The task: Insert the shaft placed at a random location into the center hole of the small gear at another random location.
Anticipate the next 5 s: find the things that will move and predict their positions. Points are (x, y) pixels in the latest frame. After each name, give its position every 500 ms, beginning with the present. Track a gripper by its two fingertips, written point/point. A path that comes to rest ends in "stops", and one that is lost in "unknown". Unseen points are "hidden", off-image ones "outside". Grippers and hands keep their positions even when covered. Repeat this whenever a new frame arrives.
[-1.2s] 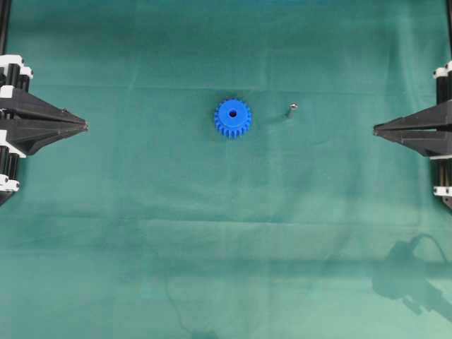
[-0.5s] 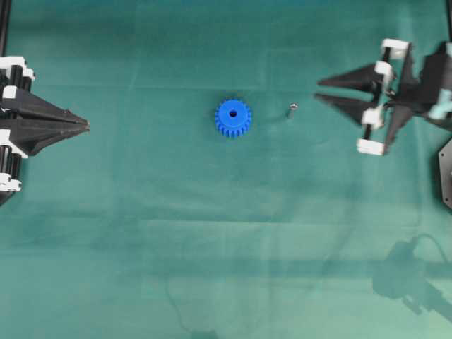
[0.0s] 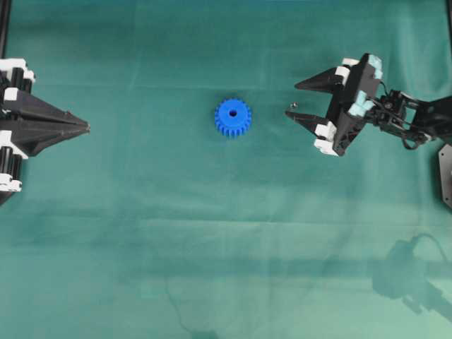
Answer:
small metal shaft: (292, 110) (291, 105) (291, 100) (281, 98) (250, 101) (234, 103) (233, 109) (233, 113) (233, 115) (233, 115) hidden
robot's right gripper: (276, 111)/(290, 78) (277, 107)/(282, 96) (276, 101)/(280, 90) (272, 93)/(276, 83) (227, 99)/(231, 88) (216, 99)/(220, 88) (215, 105)/(219, 94) (216, 110)/(220, 99) (216, 112)/(220, 101) (212, 123)/(223, 91) (204, 113)/(217, 75)

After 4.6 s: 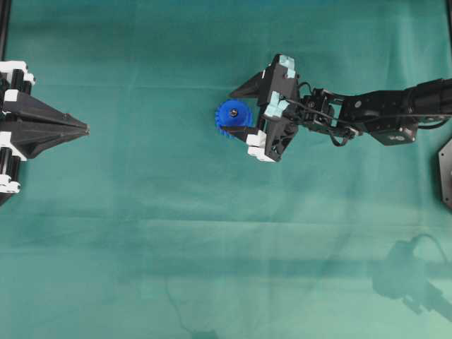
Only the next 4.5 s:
robot's right gripper: (210, 125)/(223, 88) (204, 110)/(218, 70) (235, 114)/(247, 72) (317, 125)/(325, 81) (336, 129)/(343, 84) stops

